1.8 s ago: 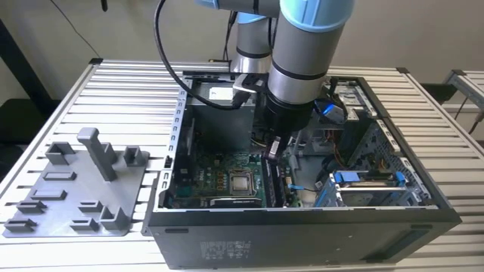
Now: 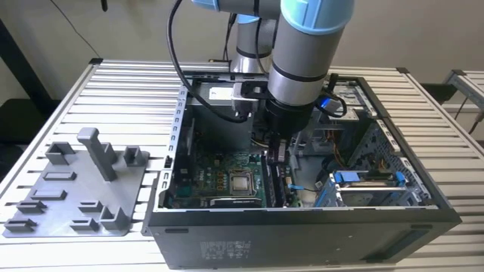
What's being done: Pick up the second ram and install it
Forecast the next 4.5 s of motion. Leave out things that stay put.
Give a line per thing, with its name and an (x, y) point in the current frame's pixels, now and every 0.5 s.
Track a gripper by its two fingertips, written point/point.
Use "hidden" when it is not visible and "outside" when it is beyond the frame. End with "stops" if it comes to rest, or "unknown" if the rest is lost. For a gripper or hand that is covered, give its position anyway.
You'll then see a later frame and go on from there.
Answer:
gripper: (273, 162)/(273, 162) (273, 162)/(273, 162) (273, 164)/(273, 164) (273, 166)/(273, 166) (272, 168)/(272, 169) (272, 171)/(272, 171) (271, 173)/(271, 173) (272, 169)/(272, 170) (274, 163)/(274, 163) (275, 157)/(275, 157)

